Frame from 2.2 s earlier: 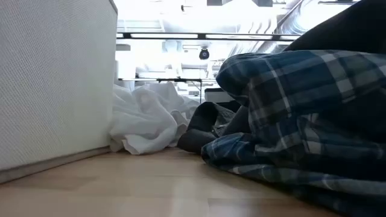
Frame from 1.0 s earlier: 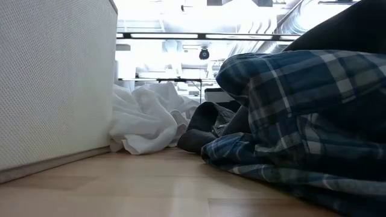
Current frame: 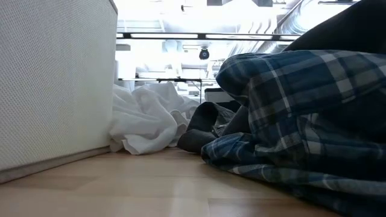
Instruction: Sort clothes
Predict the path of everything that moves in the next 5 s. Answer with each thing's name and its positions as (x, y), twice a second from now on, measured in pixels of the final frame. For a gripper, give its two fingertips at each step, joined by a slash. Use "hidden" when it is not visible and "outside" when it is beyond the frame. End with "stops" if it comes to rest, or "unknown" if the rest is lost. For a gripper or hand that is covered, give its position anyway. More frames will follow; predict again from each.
white pants: (151, 118) (151, 118) (151, 118) (151, 118) (151, 118) (151, 118) (151, 118) (151, 118) (151, 122) (163, 68) (192, 60)
black robot gripper: outside outside outside outside outside outside (153, 32)/(160, 43) (134, 97)/(147, 101) (155, 121)/(160, 121) outside outside

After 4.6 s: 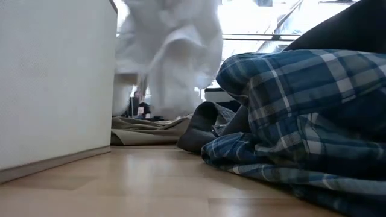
white pants: (166, 54) (198, 62) (229, 69) (235, 64) (239, 62) (237, 70) (237, 80) (236, 90) (235, 98) stops
black robot gripper: outside outside (229, 12)/(233, 13) outside outside (250, 8)/(256, 9) (250, 19)/(258, 23) (251, 30)/(259, 37) (253, 43)/(262, 51) (264, 60)/(272, 65) (275, 77)/(282, 80)

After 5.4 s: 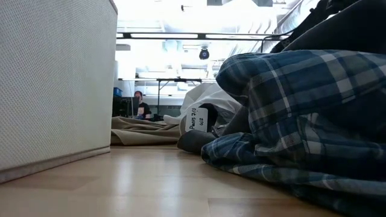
black robot gripper: (283, 90)/(289, 92) (268, 102)/(275, 102) (255, 102)/(260, 102) (257, 105)/(262, 105) (250, 81)/(259, 83) (269, 80)/(279, 82) (288, 95)/(294, 96) (287, 94)/(292, 95) (284, 89)/(291, 91) (282, 84)/(290, 86) (256, 81)/(261, 80)

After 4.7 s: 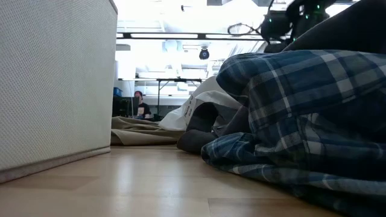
white pants: (229, 99) (229, 99) (229, 99) (229, 99) (229, 99) (226, 79) (257, 66) (262, 81) (269, 92) (276, 96) (277, 95)
black robot gripper: (280, 83)/(289, 84) (239, 80)/(243, 76) (198, 77)/(196, 68) (195, 96)/(200, 92) (194, 98)/(198, 97) (203, 39)/(207, 39) (261, 16)/(265, 16) (262, 49)/(269, 50) (277, 85)/(285, 86) (296, 107)/(302, 107) (282, 94)/(287, 94)

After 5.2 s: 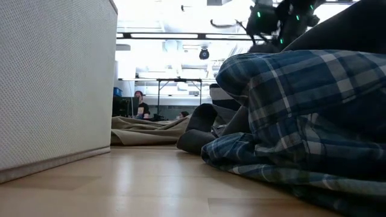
dark gray garment: (302, 84) (302, 84) (302, 84) (302, 84) (299, 95) hidden hidden hidden hidden hidden hidden
cream fabric bin: (56, 83) (56, 83) (56, 83) (56, 83) (56, 83) (56, 83) (56, 83) (56, 83) (60, 84) (64, 86) (66, 86)
black robot gripper: (274, 86)/(280, 87) (251, 59)/(264, 60) outside (314, 68)/(311, 71) (323, 107)/(318, 107) outside outside outside outside outside outside

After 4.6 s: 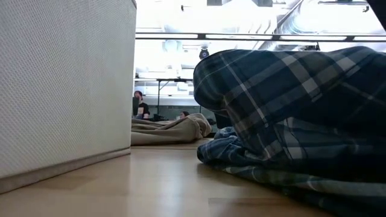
blue plaid garment: (299, 124) (299, 124) (299, 124) (299, 124) (299, 124) (299, 124) (299, 124) (300, 124) (292, 95) (277, 45) (245, 47)

